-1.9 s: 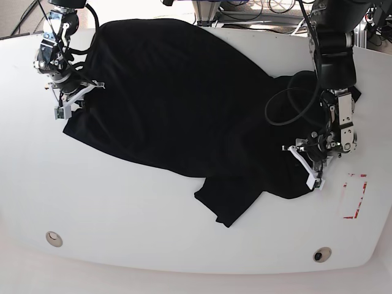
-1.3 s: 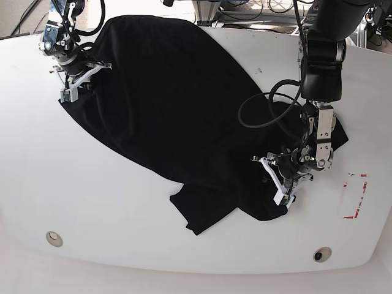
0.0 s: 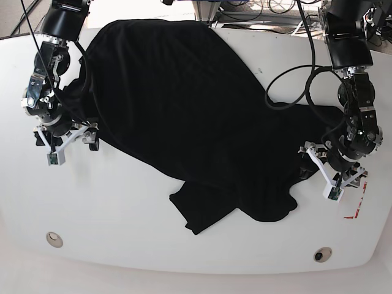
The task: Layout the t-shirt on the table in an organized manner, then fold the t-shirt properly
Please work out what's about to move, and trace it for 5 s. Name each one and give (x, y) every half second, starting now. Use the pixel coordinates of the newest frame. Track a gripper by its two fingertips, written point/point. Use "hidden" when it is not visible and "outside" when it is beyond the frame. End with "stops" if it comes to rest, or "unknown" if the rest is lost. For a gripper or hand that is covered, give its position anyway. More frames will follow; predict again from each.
black t-shirt: (195, 115) (195, 115) (195, 115) (195, 115) (193, 115) (171, 116) (153, 118) stops
robot's left gripper: (328, 187)/(302, 178) (338, 155)/(311, 146) (336, 140)/(310, 130) (337, 140)/(311, 131) (337, 141)/(311, 132) (336, 137)/(310, 128) (330, 136)/(304, 127) (295, 131)/(270, 121) (254, 109)/(231, 96) (230, 106)/(208, 93) (212, 106)/(191, 92)
robot's right gripper: (94, 151)/(64, 150) (123, 174)/(94, 174) (145, 176)/(117, 175) (159, 166)/(131, 166) (159, 157)/(152, 157) (124, 153)/(122, 152) (99, 140)/(97, 140) (106, 143)/(87, 141) (107, 143)/(86, 140) (111, 143)/(89, 140) (112, 141)/(91, 139)

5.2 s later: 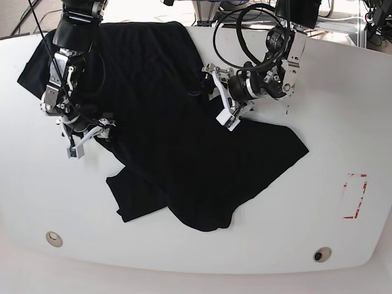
black t-shirt: (154, 118) (155, 118) (190, 120) (225, 122) (246, 122) (247, 122) (247, 122) (246, 121) (230, 124) (213, 125) (209, 124)
robot's left gripper: (211, 107)/(194, 96) (211, 109)/(211, 109) (256, 124)/(255, 123) (292, 126)/(291, 126) (308, 138)/(304, 136) (310, 141)/(297, 133) (310, 142)/(297, 134) (310, 141)/(297, 133) (301, 131)/(289, 123) (290, 114)/(277, 105) (304, 99)/(290, 91)
robot's right gripper: (112, 141)/(90, 139) (110, 141)/(87, 140) (110, 153)/(86, 153) (121, 182)/(99, 179) (133, 192)/(113, 185) (143, 191)/(124, 184) (164, 189)/(145, 183) (158, 179)/(156, 179) (117, 173)/(116, 172) (79, 160)/(78, 159) (76, 158)/(75, 158)

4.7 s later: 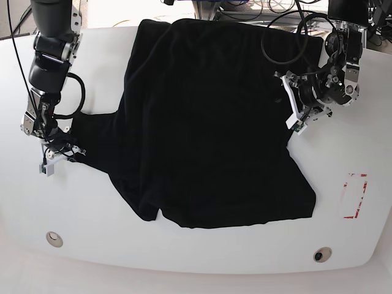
black t-shirt: (208, 124) (209, 123) (209, 123) (209, 123) (209, 123) (209, 123) (211, 123) (222, 126) stops
robot's left gripper: (287, 111)/(274, 102) (317, 101)/(303, 94) (327, 87)/(313, 80) (319, 71)/(305, 64) (319, 74)/(306, 68) (295, 80)/(295, 79) (299, 109)/(299, 108) (323, 149)/(323, 149) (329, 164)/(329, 164) (336, 165)/(331, 163) (352, 168)/(331, 161)
robot's right gripper: (76, 158)/(75, 158) (79, 159)/(78, 158) (83, 160)/(82, 159) (84, 161)/(83, 160) (84, 161)/(83, 160) (84, 161)/(83, 160) (84, 161)/(83, 160) (86, 157)/(85, 157) (73, 135)/(72, 134) (78, 114)/(77, 113) (78, 112)/(77, 111)

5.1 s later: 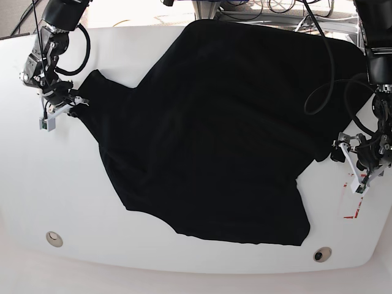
black t-shirt: (222, 127) (222, 127) (222, 127) (221, 127) (219, 127) (217, 127) (209, 125) (198, 118) (198, 118) (198, 121) (198, 123)
robot's left gripper: (356, 171)/(335, 163) (360, 161)/(338, 149) (343, 126)/(320, 113) (325, 90)/(318, 88) (317, 77)/(317, 77) (321, 90)/(321, 90) (321, 107)/(320, 107) (322, 123)/(322, 123) (313, 81)/(313, 81) (321, 69)/(321, 69) (325, 100)/(324, 100)
robot's right gripper: (78, 112)/(77, 111) (76, 121)/(54, 117) (91, 162)/(60, 162) (141, 187)/(112, 189) (133, 195)/(129, 195) (128, 180)/(125, 180) (109, 163)/(106, 163) (84, 140)/(82, 139) stops

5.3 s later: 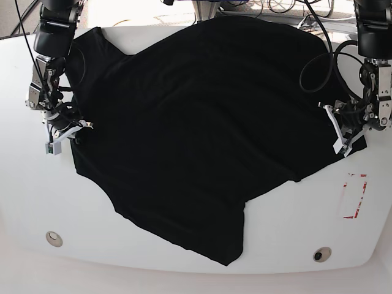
black t-shirt: (198, 124) (194, 122) (190, 119) (190, 119) (190, 119) (189, 123) (188, 127) (187, 126) (179, 120) (176, 117) (175, 117)
robot's left gripper: (325, 121)/(325, 121) (327, 137)/(327, 137) (343, 156)/(343, 156) (325, 115)/(325, 115) (300, 76)/(300, 76) (309, 101)/(308, 101) (315, 126)/(315, 126) (314, 137)/(313, 137) (317, 151)/(317, 151) (316, 143)/(316, 143) (300, 101)/(300, 101)
robot's right gripper: (84, 139)/(82, 139) (83, 123)/(81, 123) (70, 133)/(67, 133) (99, 160)/(96, 160) (122, 151)/(119, 151) (115, 150)/(112, 150) (110, 136)/(108, 136) (109, 122)/(106, 122) (97, 110)/(95, 110) (89, 125)/(86, 126) (87, 99)/(84, 100)

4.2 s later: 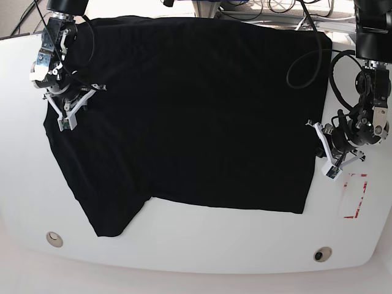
black t-shirt: (176, 118) (176, 117) (175, 117) (177, 120) (184, 135) (185, 141) stops
robot's left gripper: (315, 156)/(315, 156) (308, 126)/(308, 126) (297, 95)/(296, 95) (304, 104)/(304, 104) (321, 127)/(320, 127) (330, 145)/(330, 145) (322, 156)/(322, 156) (313, 140)/(313, 139) (305, 110)/(305, 110) (316, 110)/(297, 97) (337, 100)/(317, 87)
robot's right gripper: (90, 110)/(87, 110) (89, 115)/(86, 116) (91, 90)/(88, 91) (96, 93)/(93, 93) (101, 116)/(98, 115) (104, 131)/(102, 130) (107, 140)/(105, 139) (108, 143)/(90, 144) (95, 118)/(75, 118) (81, 91)/(58, 86) (74, 71)/(54, 63)

